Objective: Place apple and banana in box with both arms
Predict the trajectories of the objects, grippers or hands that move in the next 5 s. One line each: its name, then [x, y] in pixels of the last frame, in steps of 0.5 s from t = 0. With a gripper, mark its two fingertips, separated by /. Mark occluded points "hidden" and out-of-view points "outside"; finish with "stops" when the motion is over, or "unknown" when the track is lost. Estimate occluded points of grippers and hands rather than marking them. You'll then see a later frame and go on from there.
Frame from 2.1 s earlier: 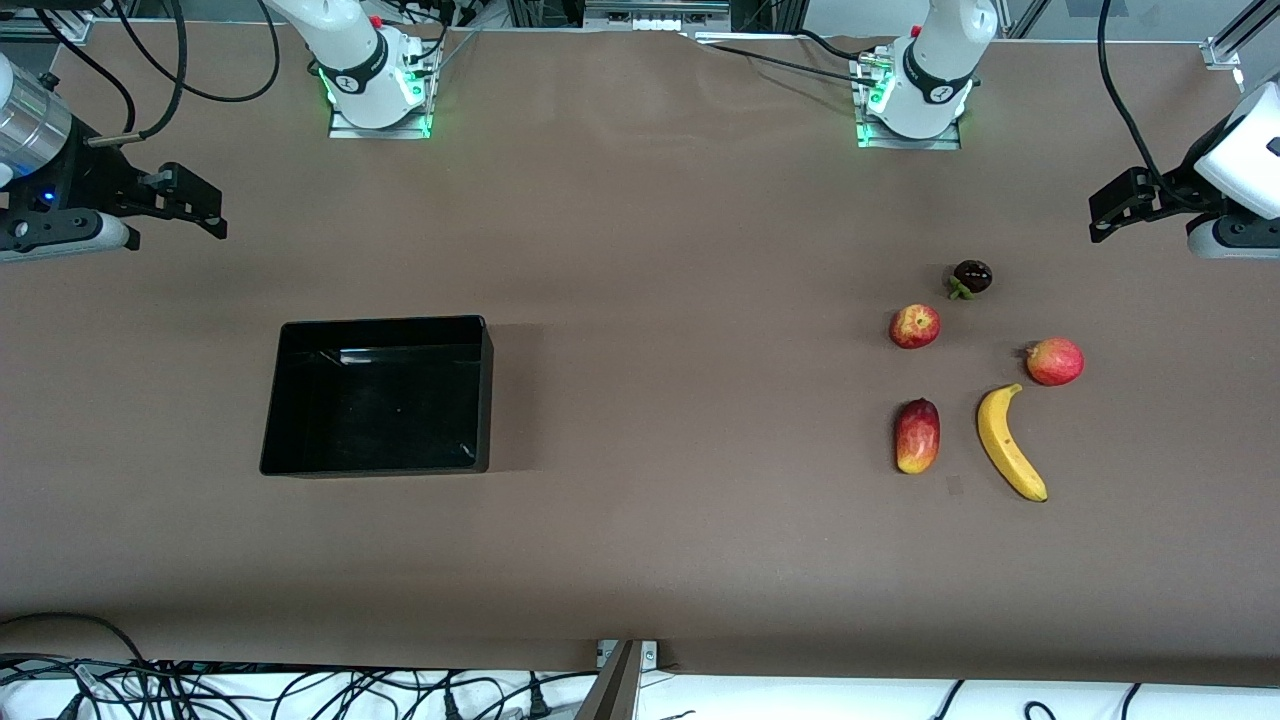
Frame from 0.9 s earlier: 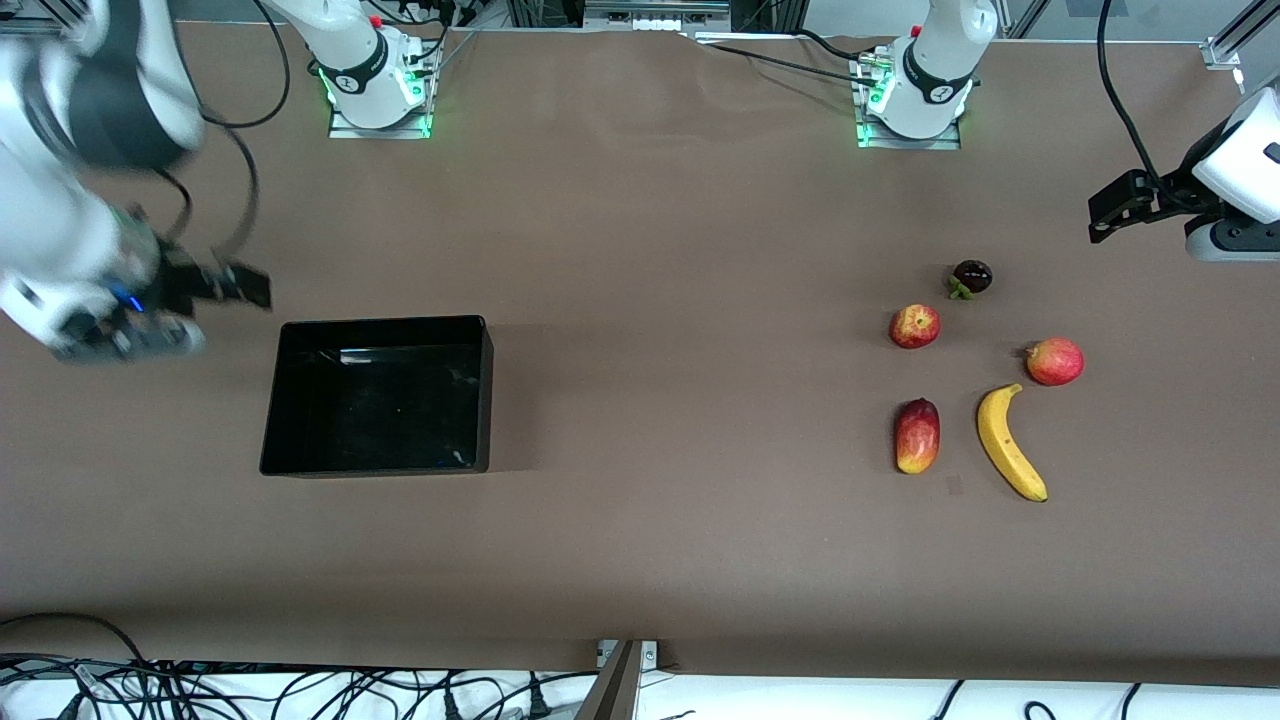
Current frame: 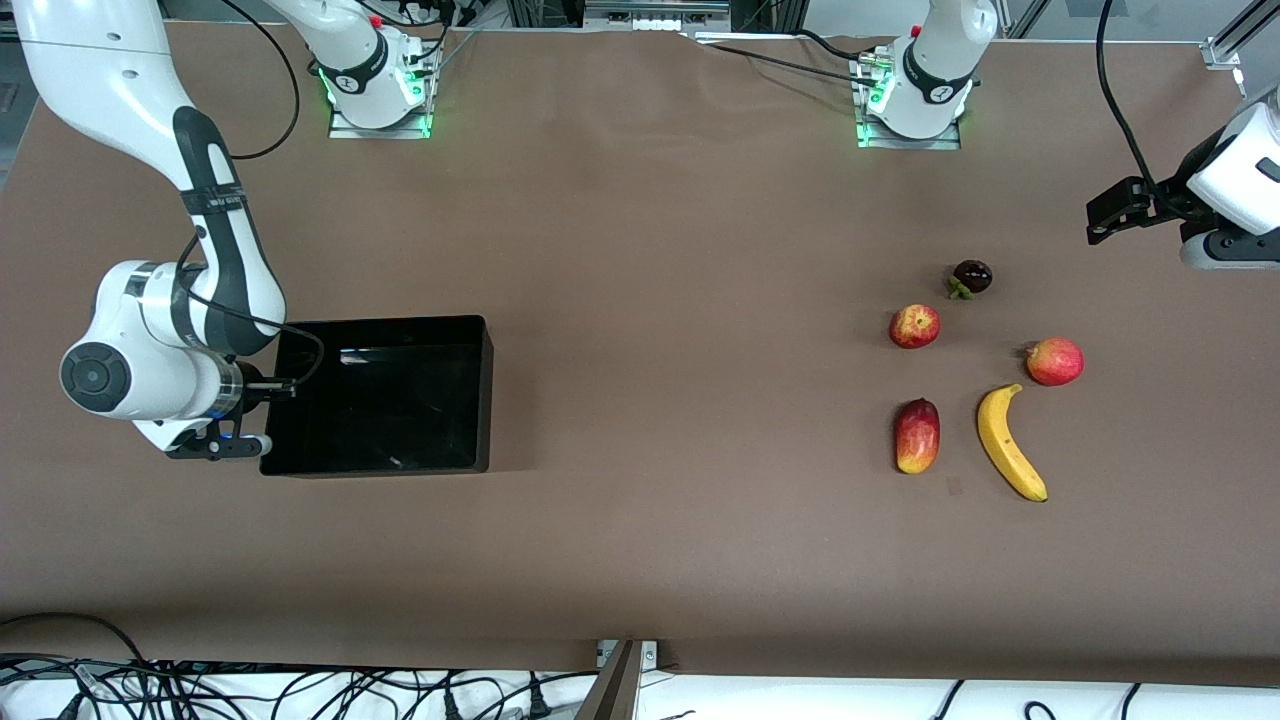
black box: [378, 396] [382, 396] [398, 410] [581, 375] [738, 343] [757, 344] [770, 346] stops
robot's left gripper: [1093, 237]/[1178, 236] [1086, 237]/[1170, 237] [1083, 237]/[1167, 237] [1082, 235]/[1166, 234] [1072, 230]/[1154, 232] [1055, 249]/[1134, 252] [985, 311]/[1052, 318] [917, 323]/[972, 331] [893, 328]/[938, 336] [897, 323]/[935, 330] [812, 312]/[851, 315]
robot's right gripper: [255, 392]/[305, 392] [289, 385]/[294, 385] [304, 399]/[307, 399] [462, 376]/[465, 376] [625, 339]/[627, 339] [663, 340]/[665, 339] [656, 353]/[671, 351] [566, 375]/[625, 371] [346, 347]/[420, 349] [173, 266]/[246, 265] [149, 242]/[224, 239]

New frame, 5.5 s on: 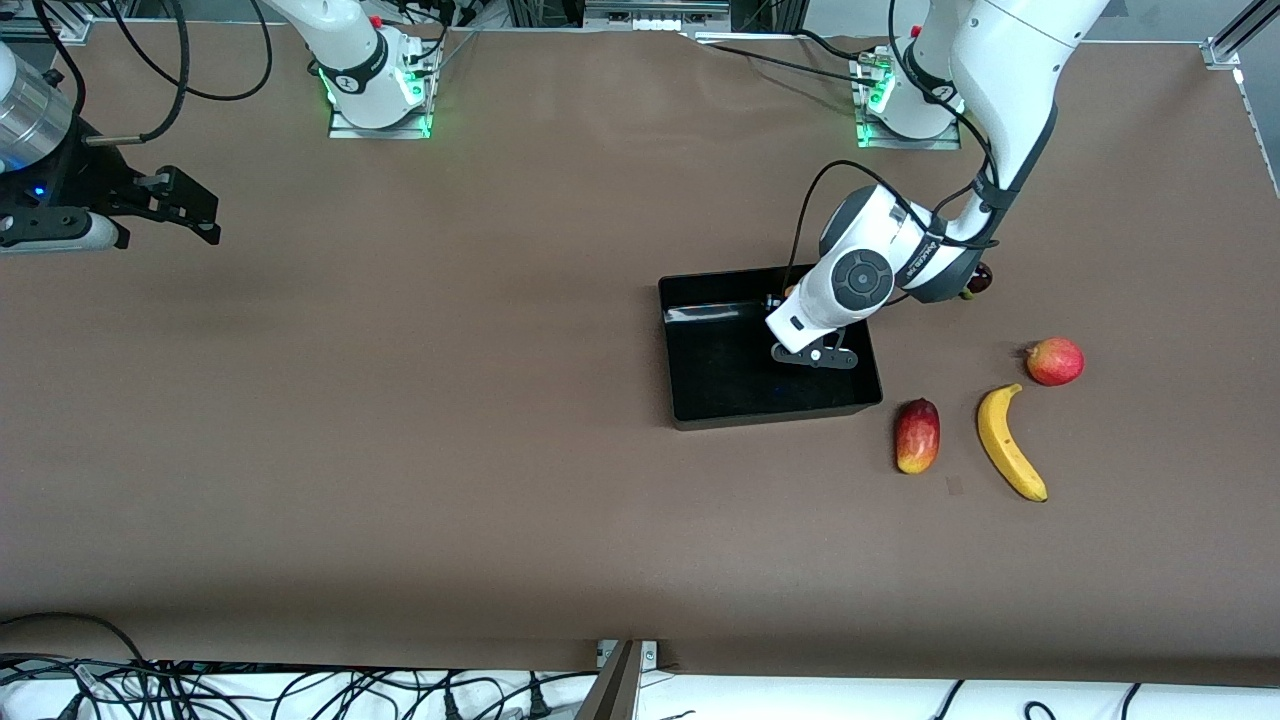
yellow banana: [1008, 444] [1008, 444] [1008, 444] [1008, 444] [1015, 438] [1032, 424] [900, 392] [763, 358] [733, 350] stops
robot's left gripper: [775, 312]/[815, 316] [833, 327]/[890, 326] [957, 379]/[1013, 371] [965, 423]/[1016, 412] [980, 442]/[1008, 435] [1006, 425]/[1027, 420] [809, 370]/[831, 371] [716, 346]/[736, 345] [700, 334]/[723, 334] [727, 344]/[786, 340] [934, 316]/[1006, 310]

